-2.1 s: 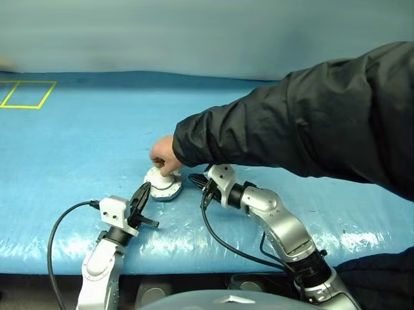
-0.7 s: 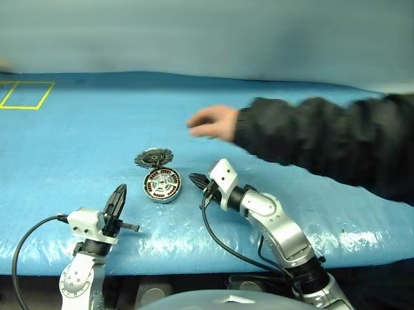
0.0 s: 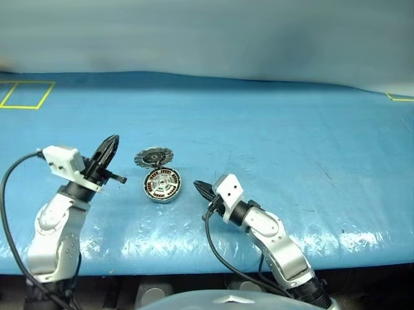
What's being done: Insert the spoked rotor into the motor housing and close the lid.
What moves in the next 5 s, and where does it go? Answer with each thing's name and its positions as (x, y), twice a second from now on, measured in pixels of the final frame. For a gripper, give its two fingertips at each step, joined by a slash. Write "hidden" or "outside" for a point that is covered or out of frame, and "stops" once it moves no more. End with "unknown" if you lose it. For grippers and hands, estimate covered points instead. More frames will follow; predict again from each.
round silver motor lid: (154, 157) (154, 157) (157, 167) (159, 177) (163, 182) (162, 182) (160, 183) (160, 183) (160, 184) (161, 183) (163, 181)
left gripper: (116, 134)/(119, 136) (150, 126)/(151, 129) (162, 157)/(163, 160) (165, 153)/(166, 156) (162, 155)/(163, 158) (150, 193)/(153, 194) (146, 201)/(148, 203) (146, 202)/(148, 203) (146, 202)/(149, 203) (148, 189)/(151, 191) (150, 176)/(152, 178)
right gripper: (193, 183)/(195, 180) (193, 189)/(195, 187) (200, 189)/(202, 187) (205, 177)/(207, 175) (197, 173)/(199, 171) (162, 183)/(178, 162) (149, 191)/(167, 165) (148, 191)/(165, 169) (149, 191)/(164, 170) (150, 189)/(165, 169) (151, 187)/(166, 168)

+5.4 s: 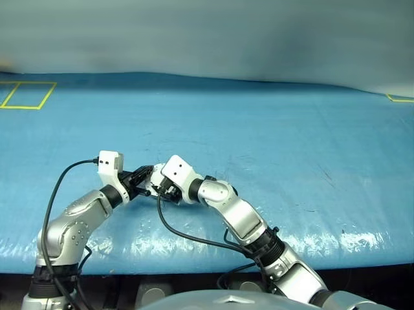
round silver motor housing: (164, 184) (165, 184) (166, 184) (167, 184) (167, 184) (164, 184) (163, 184) (174, 171) (183, 148) (177, 140) (172, 147)
round silver motor lid: (164, 180) (165, 181) (166, 181) (167, 180) (167, 180) (164, 181) (163, 181) (173, 167) (182, 144) (177, 136) (172, 142)
left gripper: (151, 165)/(154, 168) (153, 169)/(155, 171) (154, 171)/(155, 174) (154, 171)/(156, 174) (154, 171)/(156, 174) (151, 173)/(152, 176) (153, 170)/(152, 174) (153, 163)/(152, 169) (164, 154)/(164, 164) (174, 147)/(176, 161) (170, 141)/(173, 158)
right gripper: (152, 186)/(166, 167) (160, 191)/(177, 170) (175, 201)/(194, 184) (180, 193)/(189, 192) (175, 186)/(181, 196) (172, 185)/(179, 196) (172, 185)/(179, 196) (183, 172)/(187, 183) (192, 148)/(195, 160) (187, 142)/(191, 154) (183, 149)/(188, 161)

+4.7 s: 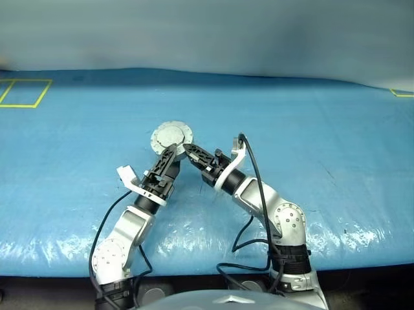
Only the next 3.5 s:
round silver motor housing: (172, 143) (173, 149) (179, 145) (178, 136) (177, 127) (166, 135) (175, 132) (177, 132)
round silver motor lid: (171, 138) (172, 145) (179, 141) (178, 132) (177, 123) (166, 131) (175, 128) (177, 128)
left gripper: (175, 144)/(179, 160) (167, 139)/(170, 157) (173, 134)/(175, 150) (176, 125)/(176, 140) (178, 117)/(178, 130) (165, 140)/(163, 146) (132, 172)/(157, 180) (124, 179)/(153, 180)
right gripper: (183, 145)/(188, 158) (183, 151)/(188, 164) (183, 156)/(189, 167) (199, 168)/(214, 170) (214, 180)/(240, 173) (207, 183)/(233, 172) (212, 174)/(238, 166) (237, 181)/(266, 178)

